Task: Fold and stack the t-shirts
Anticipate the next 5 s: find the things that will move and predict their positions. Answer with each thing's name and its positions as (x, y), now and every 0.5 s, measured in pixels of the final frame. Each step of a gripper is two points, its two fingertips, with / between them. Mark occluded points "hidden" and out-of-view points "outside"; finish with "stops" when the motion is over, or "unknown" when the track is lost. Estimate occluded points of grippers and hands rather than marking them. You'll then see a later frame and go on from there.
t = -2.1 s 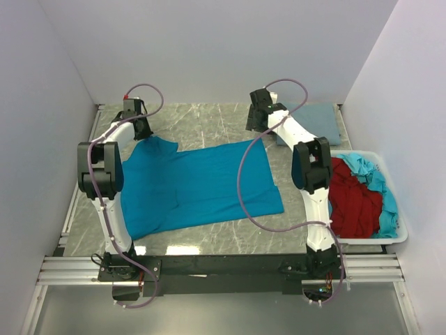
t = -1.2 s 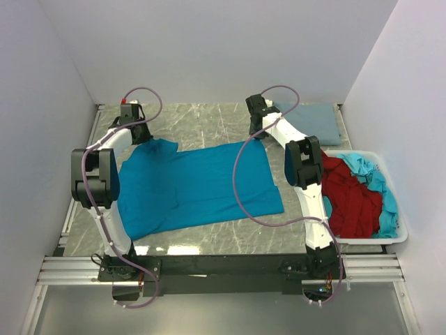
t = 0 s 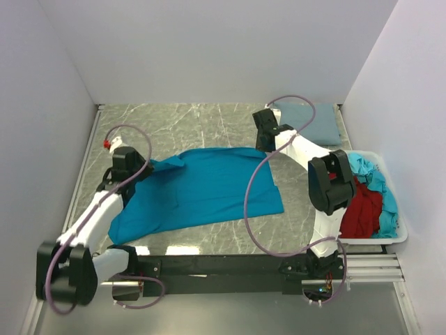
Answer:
teal t-shirt: (197, 191) (198, 197) (199, 198) (199, 199) (199, 200) (199, 200) (199, 200) (197, 200) (195, 200) (195, 198) (196, 188)
robot's left gripper: (151, 164)/(151, 164) (139, 175)/(139, 175) (134, 184)/(134, 184) (135, 192)/(135, 192) (128, 209)/(138, 187) (133, 191)/(146, 171) (137, 187)/(147, 167) (139, 188)/(147, 168) (136, 190)/(144, 171) (134, 196)/(143, 175) (143, 174)/(150, 155)
robot's right gripper: (264, 149)/(264, 149) (269, 153)/(269, 153) (272, 152)/(272, 152) (275, 161)/(275, 161) (271, 164)/(289, 167) (217, 170)/(234, 166) (163, 195)/(173, 188) (168, 214)/(175, 205) (181, 214)/(190, 202) (226, 167)/(243, 166) (237, 172)/(254, 174)

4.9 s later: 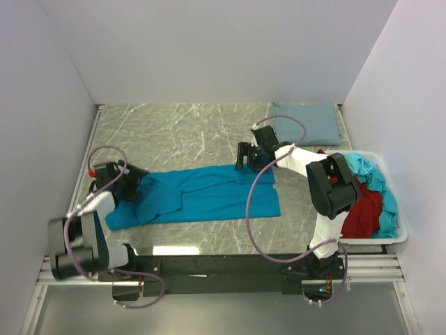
teal t-shirt: (195, 196) (200, 180) (207, 178) (214, 176) stops
robot's left gripper: (140, 192)/(148, 172) (179, 123)/(189, 109) (218, 118)/(228, 110) (209, 100)/(223, 91) (191, 201)/(208, 192) (180, 233)/(196, 222) (181, 237)/(196, 225) stops
robot's right gripper: (236, 169)/(253, 170) (230, 214)/(247, 211) (220, 237)/(236, 230) (225, 211)/(244, 205) (237, 220)/(257, 217) (240, 236)/(258, 233) (219, 239)/(229, 235) (222, 242)/(224, 241) (224, 239)/(224, 239) (215, 240)/(215, 240) (209, 238)/(220, 232)

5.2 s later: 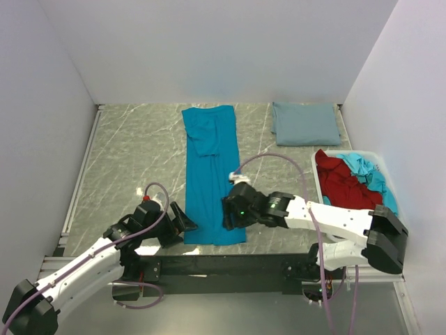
teal t-shirt: (213, 175) (213, 175) (214, 178) (215, 180) (214, 171) (214, 160) (214, 156) stops
robot's left gripper: (182, 239)/(197, 227) (185, 239)/(189, 236) (186, 239)/(186, 239) (185, 242)/(185, 242) (192, 228)/(192, 228) (197, 181)/(197, 181) (195, 162)/(195, 162) (193, 159)/(193, 158) (183, 157)/(200, 146) (178, 180)/(194, 169) (177, 184)/(194, 173)
robot's right gripper: (223, 225)/(236, 221) (240, 240)/(249, 238) (244, 243)/(245, 243) (246, 247)/(246, 247) (238, 221)/(238, 221) (237, 184)/(237, 184) (237, 165)/(237, 165) (237, 159)/(237, 159) (228, 153)/(245, 156) (238, 176)/(256, 178) (234, 170)/(252, 173)

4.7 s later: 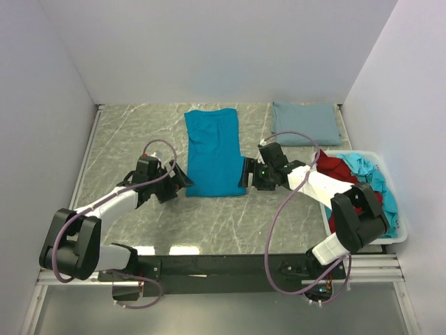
robot's left gripper: (177, 194)/(193, 183) (183, 168)/(197, 159) (191, 154)/(197, 151) (193, 155)/(195, 155) (196, 156)/(196, 156) (194, 152)/(194, 152) (188, 153)/(188, 153) (189, 150)/(189, 150) (182, 148)/(200, 140) (169, 163)/(186, 155) (175, 197)/(191, 187)
robot's right gripper: (239, 185)/(256, 188) (234, 165)/(250, 168) (241, 161)/(254, 164) (239, 160)/(251, 163) (241, 160)/(245, 161) (242, 158)/(242, 158) (240, 154)/(240, 154) (239, 151)/(239, 151) (234, 149)/(251, 153) (245, 170)/(262, 173) (236, 188)/(253, 190)

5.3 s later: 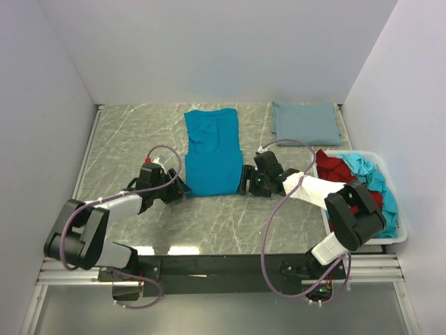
teal t-shirt: (214, 153) (214, 153) (214, 154) (218, 171) (222, 188) (222, 173) (221, 164) (222, 162) (223, 160) stops
robot's left gripper: (182, 195)/(191, 190) (189, 191)/(189, 191) (188, 191)/(188, 191) (186, 221)/(186, 221) (187, 225)/(187, 225) (190, 188)/(190, 188) (186, 154)/(186, 154) (189, 141)/(189, 141) (191, 134)/(192, 133) (182, 137)/(196, 126) (189, 127)/(204, 120)
robot's right gripper: (237, 191)/(253, 193) (239, 190)/(250, 192) (241, 194)/(241, 194) (247, 225)/(247, 225) (252, 229)/(252, 229) (257, 189)/(257, 189) (255, 163)/(255, 163) (254, 151)/(254, 151) (252, 142)/(252, 142) (248, 133)/(262, 139) (251, 142)/(267, 147)

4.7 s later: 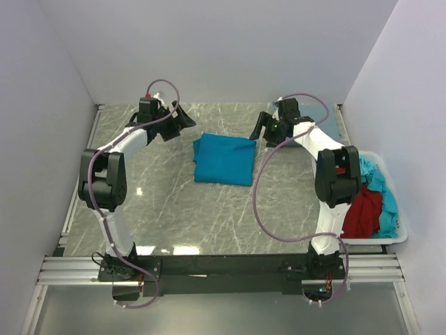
robot's left gripper: (180, 134)/(195, 124) (198, 128)/(214, 122) (204, 134)/(211, 132) (208, 133)/(208, 133) (208, 132)/(208, 132) (201, 132)/(201, 132) (191, 130)/(200, 125) (184, 132)/(199, 124) (167, 146)/(184, 138) (164, 156)/(181, 147) (160, 156)/(176, 146)
robot's right gripper: (250, 139)/(266, 145) (251, 140)/(266, 145) (250, 144)/(260, 148) (251, 143)/(253, 144) (249, 143)/(249, 143) (246, 137)/(246, 137) (239, 131)/(250, 135) (241, 134)/(257, 137) (238, 148)/(253, 149) (232, 156)/(245, 155) (235, 155)/(235, 155)

